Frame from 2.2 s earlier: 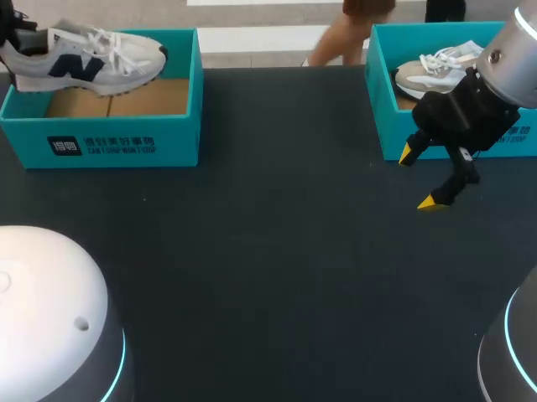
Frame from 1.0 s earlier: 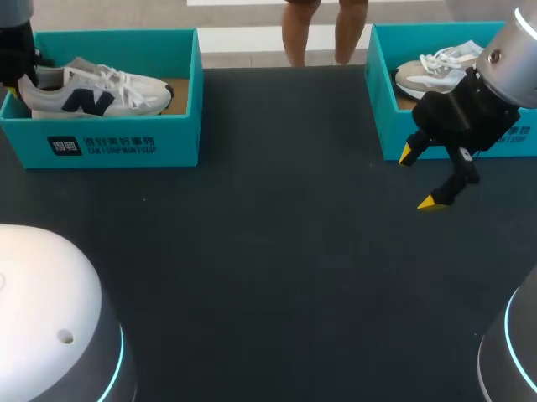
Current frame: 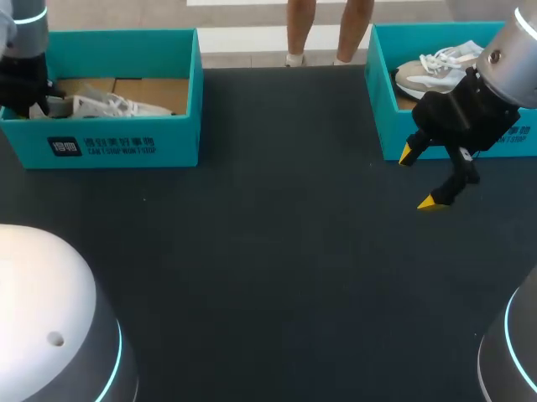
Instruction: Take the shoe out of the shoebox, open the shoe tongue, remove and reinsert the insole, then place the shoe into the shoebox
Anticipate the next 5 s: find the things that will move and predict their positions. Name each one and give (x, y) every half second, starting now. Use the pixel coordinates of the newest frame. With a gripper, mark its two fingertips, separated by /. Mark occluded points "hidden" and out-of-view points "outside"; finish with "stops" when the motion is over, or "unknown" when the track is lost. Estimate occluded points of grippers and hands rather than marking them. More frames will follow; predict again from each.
robot's left gripper: (38, 128)/(30, 127) (43, 136)/(35, 135) (52, 137)/(30, 131) (55, 120)/(27, 116) (43, 86)/(13, 86) (24, 78)/outside stops
robot's right gripper: (422, 211)/(405, 171) (422, 211)/(405, 171) (422, 211)/(405, 171) (422, 211)/(405, 171) (417, 192)/(405, 151) (438, 117)/(448, 83) (427, 112)/(456, 85) (466, 69)/(507, 56) (493, 34)/(535, 35) (499, 36)/outside (503, 49)/(527, 49)

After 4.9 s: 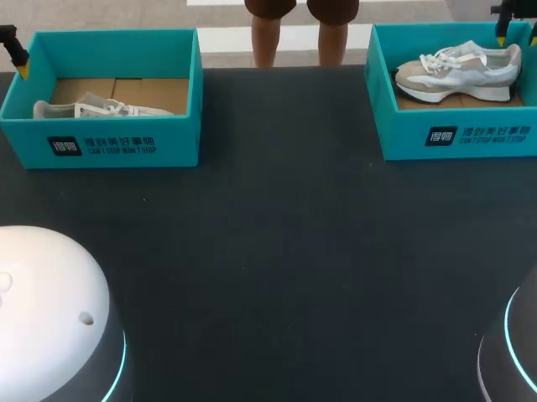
beige and white sneaker: (458, 75) (458, 75) (458, 75) (458, 66) (457, 56) (434, 47) (410, 46) (377, 77) (342, 107) (338, 116) (318, 161)
robot's right gripper: (502, 47)/(527, 46) (508, 58)/(528, 56) (503, 72)/(520, 70) (513, 68)/(517, 68) (518, 41)/(523, 41) (508, 16)/(512, 16) (482, 24)/(487, 24) (457, 61)/(462, 61) (417, 96)/(423, 96) (418, 97)/(424, 97) (401, 141)/(406, 142)

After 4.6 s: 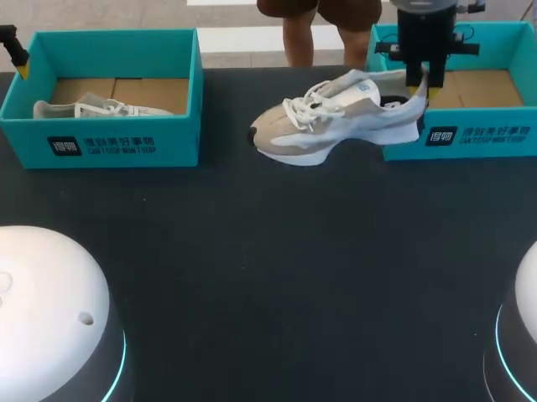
beige and white sneaker: (339, 117) (313, 172) (295, 212) (290, 229) (286, 245) (283, 255) stops
robot's right gripper: (420, 99)/(425, 100) (402, 154)/(407, 154) (371, 201)/(376, 201) (362, 231)/(367, 231) (355, 242)/(359, 242) (330, 239)/(364, 241) (326, 206)/(376, 210) (331, 196)/(380, 180) (335, 200)/(381, 181) (351, 198)/(380, 165) (376, 208)/(385, 169)

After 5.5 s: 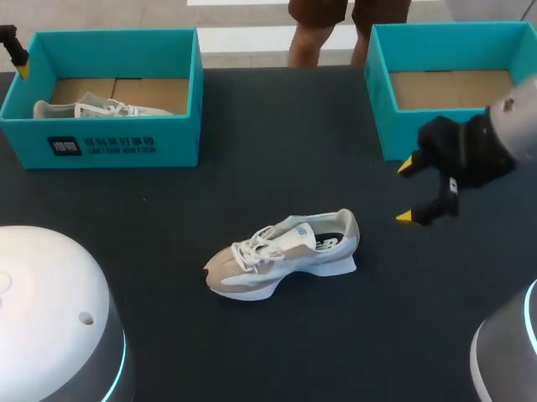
robot's right gripper: (402, 221)/(402, 180) (394, 241)/(394, 202) (395, 242)/(394, 203) (399, 253)/(397, 212) (403, 257)/(399, 217) (402, 257)/(399, 217) (402, 258)/(398, 218) (378, 255)/(370, 217) (355, 263)/(342, 227) (333, 270)/(321, 234) (329, 268)/(321, 234)

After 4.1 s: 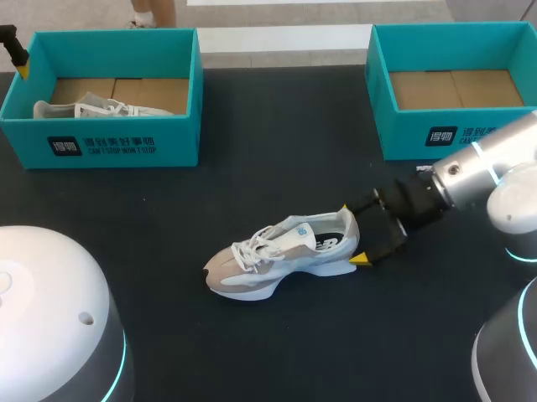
robot's left gripper: (24, 79)/outside (24, 79)/outside (24, 79)/outside (24, 79)/outside (24, 79)/outside (24, 79)/outside (24, 79)/outside (51, 71)/(3, 80) (55, 72)/(11, 89) (83, 79)/(55, 103) (144, 99)/(143, 127)
robot's right gripper: (350, 264)/(336, 228) (332, 271)/(320, 235) (329, 270)/(323, 236) (329, 280)/(331, 244) stops

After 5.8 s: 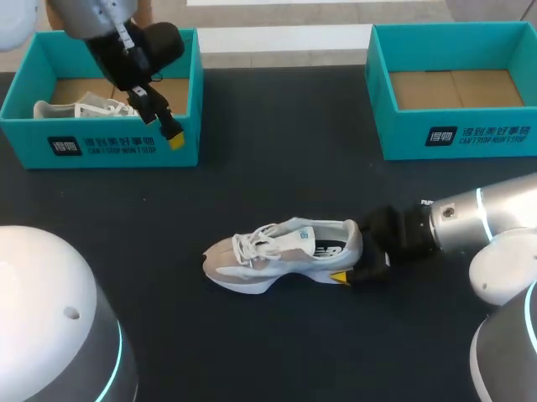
robot's left gripper: (153, 125)/(177, 147) (169, 174)/(212, 184) (217, 201)/(267, 209) (250, 223)/(300, 232) (256, 221)/(305, 230) (271, 235)/(319, 240) (274, 238)/(319, 244) (257, 246)/(301, 251) (252, 244)/(278, 245) (248, 244)/(250, 244) (213, 262)/(215, 262)

